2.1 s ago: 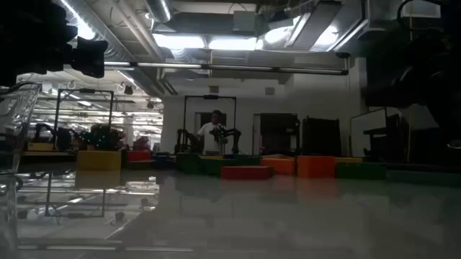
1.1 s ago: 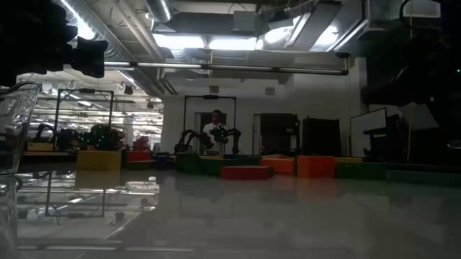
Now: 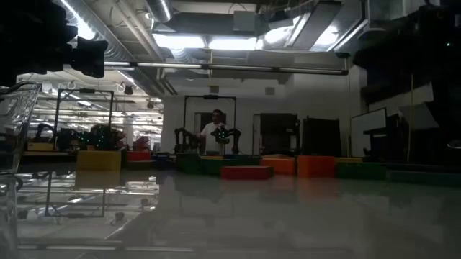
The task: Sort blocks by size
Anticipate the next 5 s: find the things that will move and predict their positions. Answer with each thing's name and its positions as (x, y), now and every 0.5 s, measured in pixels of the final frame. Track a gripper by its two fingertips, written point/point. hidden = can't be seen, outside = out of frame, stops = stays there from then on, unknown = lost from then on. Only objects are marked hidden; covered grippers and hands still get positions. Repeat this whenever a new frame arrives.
green block: hidden hidden hidden hidden hidden hidden hidden (322, 144) (341, 93) hidden hidden
robot's right gripper: (353, 59)/(352, 65) (331, 91)/(337, 98) (317, 138)/(325, 136) (322, 153)/(329, 151) (331, 160)/(336, 157) (329, 165)/(335, 162) (328, 173)/(331, 172) (309, 146)/(313, 150) (327, 77)/(332, 93) outside outside

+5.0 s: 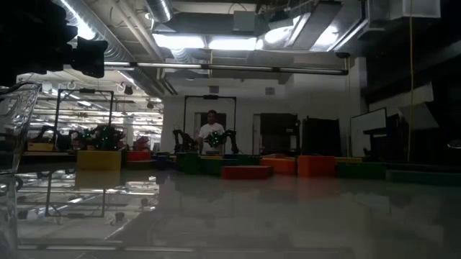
large orange block: (316, 166) (316, 166) (316, 166) (316, 166) (316, 166) (320, 166) (327, 167) (334, 167) (263, 111) (192, 38) (167, 14)
flat green block: (361, 170) (361, 170) (361, 170) (361, 170) (361, 170) (367, 171) (376, 171) (385, 171) stops
robot's left gripper: (104, 47)/(77, 35) (104, 47)/(77, 35) (104, 47)/(77, 35) (104, 47)/(77, 35) (104, 47)/(77, 35) (104, 47)/(77, 35) (104, 47)/(77, 35) (104, 47)/(77, 35) (104, 47)/(77, 35) (103, 36)/(75, 22) (119, 30)/(103, 15)
robot's right gripper: outside outside outside (412, 82)/(399, 104) (297, 118)/(305, 125) (320, 158)/(306, 155) (323, 181)/(310, 175) (318, 180)/(312, 177) (245, 118)/(242, 119) (161, 11)/(160, 19) outside

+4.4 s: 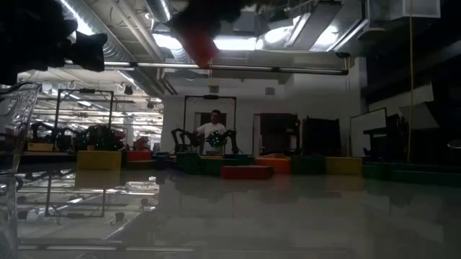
large orange block: (197, 44) (171, 16) (154, 7) (139, 6) (137, 5) (137, 5) (138, 5) (138, 5) (130, 3) hidden hidden
robot's left gripper: (104, 39)/(76, 27) (110, 22)/(87, 4) (121, 24)/(108, 12) (125, 20)/(115, 9) (134, 21)/(124, 9) (149, 16)/(140, 4) (152, 17)/(149, 13) (152, 17)/(149, 12) (143, 20)/(138, 15) (82, 10)/outside outside
robot's right gripper: (171, 23)/(169, 30) outside outside outside outside outside outside outside outside outside/(212, 8) (224, 8)/(226, 23)

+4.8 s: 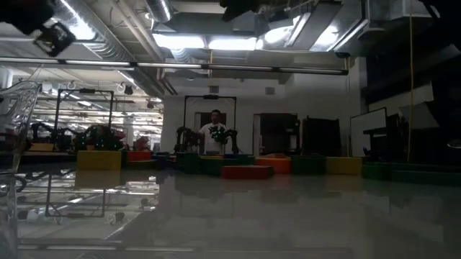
robot's left gripper: (29, 4)/outside outside outside outside outside (103, 72)/(99, 62) (107, 114)/(106, 113) (95, 142)/(98, 144) (90, 146)/(98, 148) stops
robot's right gripper: (223, 7)/(225, 22) (224, 8)/(226, 22) (224, 8)/(226, 23) (227, 10)/(229, 24) (248, 21)/(247, 31) (248, 27)/(248, 37) (248, 27)/(248, 37) (249, 28)/(249, 37) (249, 28)/(249, 37) (250, 28)/(250, 38) (263, 33)/(260, 42)

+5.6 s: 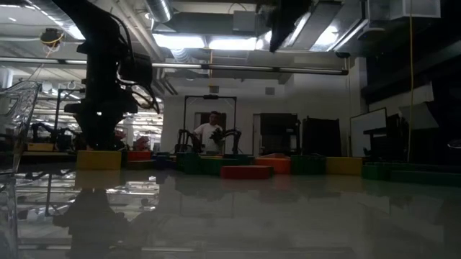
small red-orange block: hidden hidden hidden hidden (108, 147) (142, 115) (199, 53) (226, 29) (230, 28) stops
robot's left gripper: (93, 147)/(102, 148) (85, 149)/(102, 151) (88, 160)/(106, 161) (84, 160)/(100, 162) (95, 158)/(103, 158) (134, 121)/(141, 115) (208, 53)/(210, 39) (231, 40)/(233, 23) (233, 34)/(234, 17) stops
robot's right gripper: (278, 43)/(273, 54) (285, 75)/(281, 83) (283, 89)/(277, 97) (279, 86)/(273, 95) (282, 84)/(276, 94) (308, 76)/(302, 83) (270, 34)/(269, 46) (244, 20)/(242, 28) (235, 18)/(237, 24) (235, 29)/(238, 33) (235, 21)/(237, 25)

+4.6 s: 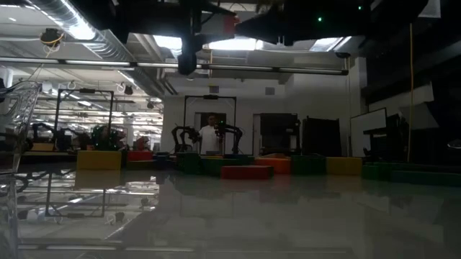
small red-orange block: (230, 25) (230, 27) (229, 26) (233, 28) (262, 20) (304, 5) hidden hidden hidden hidden hidden
robot's left gripper: (233, 33)/(234, 16) (233, 34)/(234, 17) (233, 33)/(234, 16) (233, 33)/(234, 16) (229, 49)/(231, 23) (229, 49)/(230, 25) (226, 58)/(228, 35) (224, 62)/(225, 41) (212, 79)/(213, 62) (161, 115)/(170, 110) (137, 131)/(148, 132)
robot's right gripper: (235, 29)/(238, 32) (235, 18)/(237, 23) (220, 21)/(223, 25) (220, 21)/(222, 23) (244, 29)/(244, 33) outside outside outside outside outside outside

